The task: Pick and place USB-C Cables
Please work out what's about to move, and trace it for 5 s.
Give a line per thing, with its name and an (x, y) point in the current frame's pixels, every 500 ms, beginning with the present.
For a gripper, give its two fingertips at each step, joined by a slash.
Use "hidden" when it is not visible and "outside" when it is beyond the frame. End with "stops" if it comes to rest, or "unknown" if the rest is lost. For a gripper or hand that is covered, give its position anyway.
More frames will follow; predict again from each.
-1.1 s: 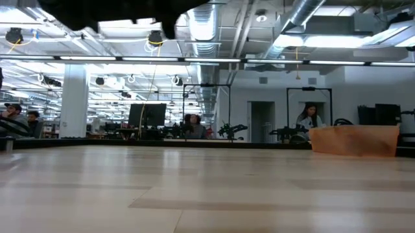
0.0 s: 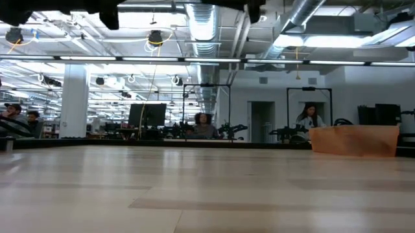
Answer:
robot's left gripper: outside outside (115, 11)/(115, 11) (112, 9)/(112, 9) (115, 20)/(115, 20) (102, 24)/(102, 24) (90, 34)/(90, 34) (102, 53)/(102, 53) stops
robot's right gripper: outside outside (297, 8)/(297, 8) (318, 24)/(318, 24) (321, 34)/(320, 34) (337, 27)/(337, 28) (336, 51)/(335, 51) (338, 53)/(336, 54) stops

